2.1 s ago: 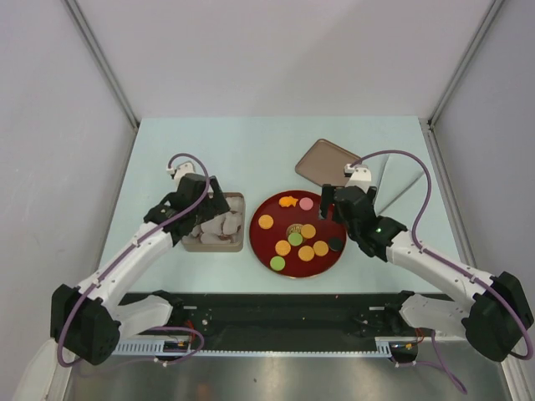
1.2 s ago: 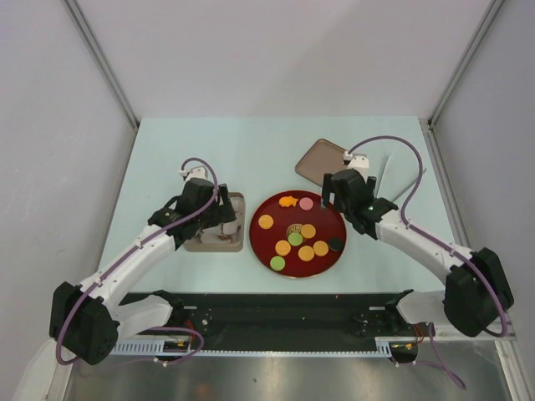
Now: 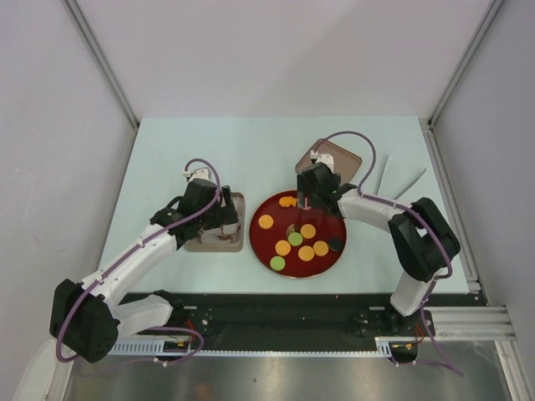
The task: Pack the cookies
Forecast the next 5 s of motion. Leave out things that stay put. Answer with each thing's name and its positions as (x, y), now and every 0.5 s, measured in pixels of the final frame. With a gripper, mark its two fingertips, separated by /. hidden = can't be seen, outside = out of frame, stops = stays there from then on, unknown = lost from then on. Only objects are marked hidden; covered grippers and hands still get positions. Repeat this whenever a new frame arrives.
metal tongs: (396, 184) (396, 184) (396, 184) (393, 184) (386, 187) (373, 187) (344, 199) (315, 218) (307, 221) (301, 221) (298, 214)
robot's left gripper: (208, 220)/(236, 214) (210, 221)/(238, 215) (213, 221)/(240, 216) (214, 222)/(241, 216) (216, 222)/(242, 217) (217, 223)/(244, 218) (217, 223)/(244, 218) (218, 224)/(246, 219) stops
robot's right gripper: (304, 198)/(327, 198) (375, 184)/(395, 197) (375, 198)/(398, 211) (375, 188)/(395, 199) (380, 197)/(387, 201) (358, 186)/(369, 190) (336, 202)/(345, 203) (311, 228)/(325, 225) (304, 231)/(317, 226) (298, 230)/(311, 225) (298, 231)/(309, 227)

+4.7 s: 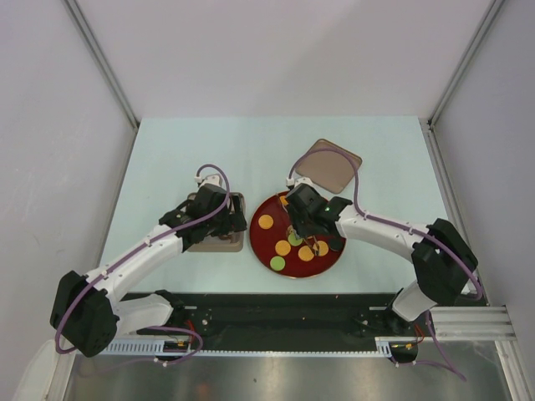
metal tongs: (299, 221) (297, 210) (297, 206) (301, 214) (304, 222) (303, 226) (300, 222) (278, 203) (249, 201) (236, 207) (233, 209)
orange fish-shaped cookie: (288, 201) (289, 203) (290, 204) (290, 204) (289, 204) (287, 205) (285, 203) (262, 185) (233, 185) (220, 194) (220, 200)
robot's left gripper: (217, 228)/(245, 223) (217, 228)/(244, 223) (209, 220)/(237, 214) (206, 219)/(235, 212) (207, 222)/(235, 216) (207, 222)/(235, 216) (206, 223)/(234, 216) (176, 218)/(203, 204) (164, 232)/(189, 213) (166, 236)/(190, 218) (166, 236)/(190, 218)
robot's right gripper: (298, 231)/(309, 227) (298, 228)/(309, 224) (295, 211)/(302, 208) (302, 228)/(318, 222) (302, 231)/(316, 226) (300, 233)/(312, 228) (301, 234)/(309, 231) (286, 202)/(295, 198) (255, 215)/(263, 210) (239, 215)/(246, 210) (234, 215)/(243, 209)

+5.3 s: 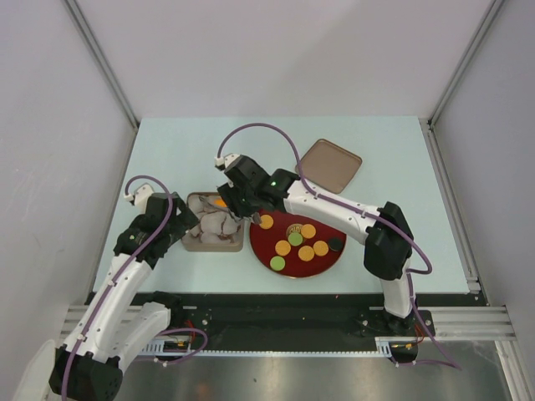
metal tongs: (232, 210) (265, 215) (285, 223) (283, 230) (281, 231) (271, 224) (245, 224) (236, 226) (241, 225) (295, 197) (312, 210)
round orange cookie: (266, 221) (266, 221) (266, 221) (266, 221) (265, 216) (252, 207) (222, 207) (216, 217) (217, 231) stops
robot's left gripper: (166, 236)/(190, 218) (170, 234)/(194, 216) (175, 234)/(199, 217) (177, 234)/(201, 217) (177, 235)/(201, 218) (176, 235)/(200, 218) (171, 235)/(195, 217) (170, 233)/(194, 215) (169, 233)/(194, 215) (175, 233)/(199, 216) (178, 233)/(202, 216)
robot's right gripper: (233, 215)/(245, 207) (274, 213)/(287, 206) (291, 237)/(303, 230) (282, 242)/(294, 235) (284, 242)/(291, 238) (278, 224)/(286, 220) (249, 230)/(256, 225) (239, 234)/(246, 229) (238, 232)/(252, 222) (298, 209)/(314, 204) (311, 219)/(326, 215)

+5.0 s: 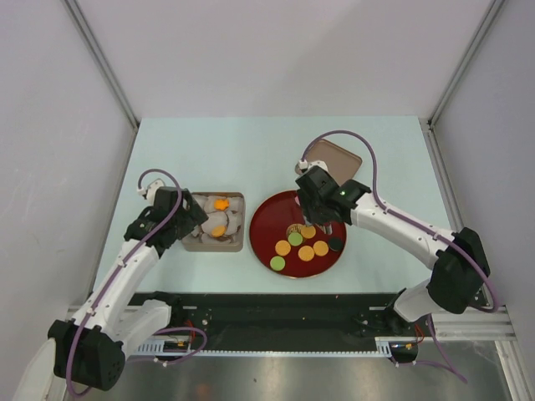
metal tongs: (313, 210) (310, 213) (309, 216) (296, 212) (265, 203) (229, 206) (213, 206) (214, 207) (225, 207) (280, 212) (313, 230)
round pink cookie: (301, 200) (301, 200) (300, 201) (283, 197) (248, 186) (211, 192) (197, 195) (198, 199) (195, 214) stops
robot's left gripper: (178, 233)/(202, 216) (179, 233)/(202, 216) (179, 234)/(203, 217) (178, 234)/(202, 217) (169, 232)/(193, 213) (158, 239)/(181, 218) (158, 239)/(181, 218) (157, 239)/(181, 218) (157, 239)/(180, 218) (165, 239)/(187, 219) (172, 238)/(194, 219)
robot's right gripper: (311, 219)/(326, 214) (307, 223)/(322, 219) (306, 225)/(316, 222) (301, 218)/(310, 215) (265, 212)/(274, 208) (231, 216)/(239, 211) (218, 215)/(225, 210) (219, 215)/(228, 209) (226, 213)/(239, 205) (286, 224)/(301, 216) (314, 238)/(329, 233)

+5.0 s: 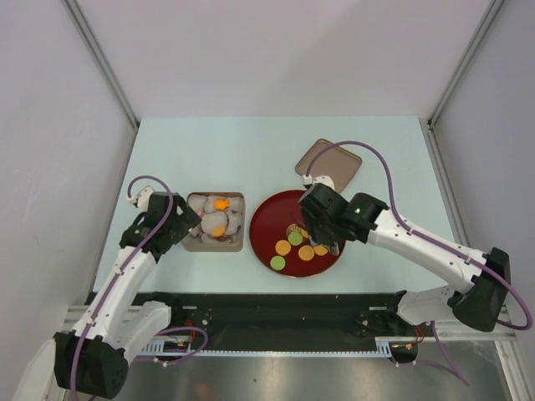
metal tongs: (314, 231) (318, 241) (318, 244) (301, 221) (265, 211) (250, 203) (247, 201) (247, 201) (286, 210) (305, 234) (299, 253)
round orange cookie: (308, 231) (308, 231) (307, 229) (285, 205) (248, 199) (234, 194) (231, 192) (235, 204) stops
robot's right gripper: (314, 238)/(330, 233) (318, 251)/(333, 247) (318, 252)/(328, 249) (307, 230)/(317, 227) (268, 218)/(276, 215) (250, 207)/(258, 203) (251, 208)/(259, 204) (249, 208)/(263, 202) (281, 208)/(297, 202) (304, 244)/(318, 238) (294, 264)/(308, 257)

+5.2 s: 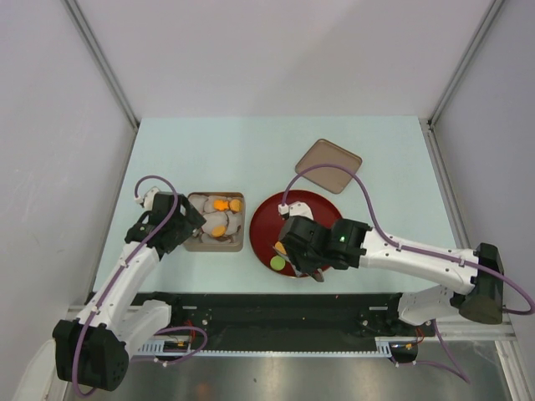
metal tongs: (297, 259) (296, 260) (296, 263) (295, 265) (292, 246) (272, 227) (255, 222) (250, 220) (261, 213) (294, 190) (329, 195)
round orange cookie: (283, 248) (282, 248) (281, 248) (280, 248) (276, 229) (254, 211) (236, 208) (231, 208) (233, 219) stops
robot's right gripper: (295, 266)/(309, 259) (296, 268)/(310, 261) (294, 270)/(307, 264) (295, 273)/(304, 268) (296, 248)/(305, 244) (272, 230)/(281, 226) (255, 228)/(263, 224) (253, 226)/(262, 221) (251, 227)/(265, 219) (282, 200)/(295, 197) (338, 200)/(349, 201)

